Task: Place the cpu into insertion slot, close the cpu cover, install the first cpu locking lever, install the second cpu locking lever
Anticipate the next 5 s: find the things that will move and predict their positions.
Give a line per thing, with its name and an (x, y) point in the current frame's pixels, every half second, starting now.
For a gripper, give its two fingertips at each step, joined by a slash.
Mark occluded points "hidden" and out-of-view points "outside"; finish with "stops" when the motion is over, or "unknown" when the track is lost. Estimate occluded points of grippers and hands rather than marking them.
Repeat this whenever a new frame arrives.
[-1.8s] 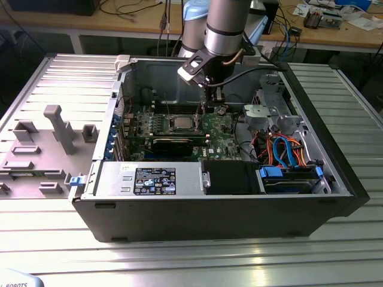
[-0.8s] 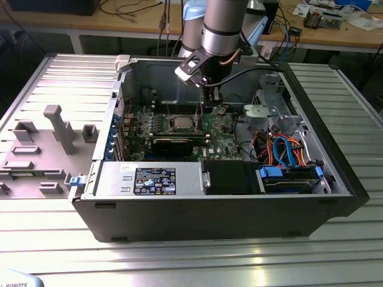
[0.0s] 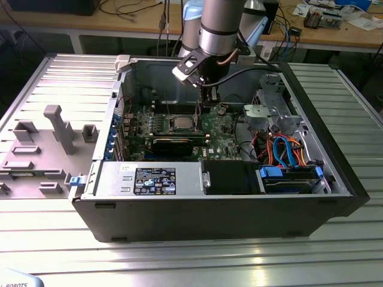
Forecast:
gripper: (205, 112)/(205, 111) (204, 112)/(204, 111) (202, 112)/(202, 111) (202, 112)/(201, 111) (200, 112)/(200, 111) (199, 112)/(199, 111) (198, 112)/(198, 111) (197, 112)/(197, 111) (196, 112)/(196, 111) stops

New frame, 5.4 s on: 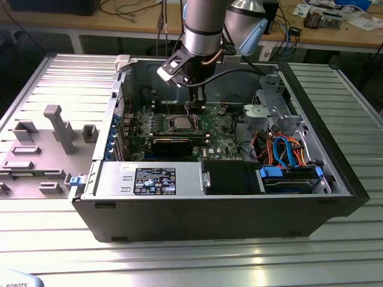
metal CPU socket cover: (191, 116) (191, 116) (190, 116) (190, 117) (189, 118) (188, 118) (187, 119) (186, 120) stops
gripper: (193, 112)/(193, 112) (192, 112)/(192, 112) (191, 113)/(191, 112) (190, 113)/(190, 113) (189, 113)/(189, 113) (187, 114)/(187, 114) (185, 116)/(185, 116) stops

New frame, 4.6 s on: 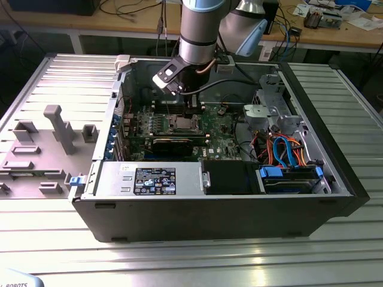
gripper: (187, 117)/(187, 117) (185, 117)/(185, 117) (181, 118)/(181, 117) (178, 118)/(178, 118) (177, 119)/(177, 119) stops

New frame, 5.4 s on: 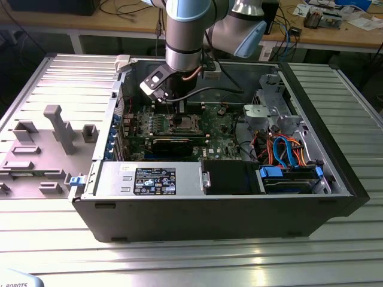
gripper: (177, 122)/(177, 122) (176, 122)/(176, 122) (175, 122)/(175, 122) (174, 123)/(174, 122) (175, 121)/(175, 121) (181, 121)/(181, 121) (183, 121)/(183, 121) (183, 121)/(183, 121) (183, 121)/(183, 121) (184, 120)/(184, 120) (184, 118)/(184, 117)

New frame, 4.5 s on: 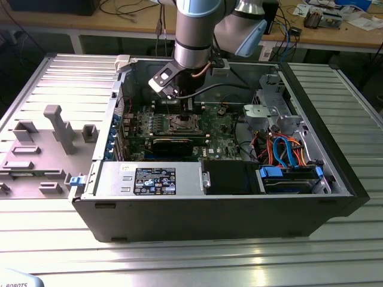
gripper: (184, 120)/(184, 120) (184, 118)/(184, 117) (184, 115)/(184, 115) (184, 113)/(184, 113) stops

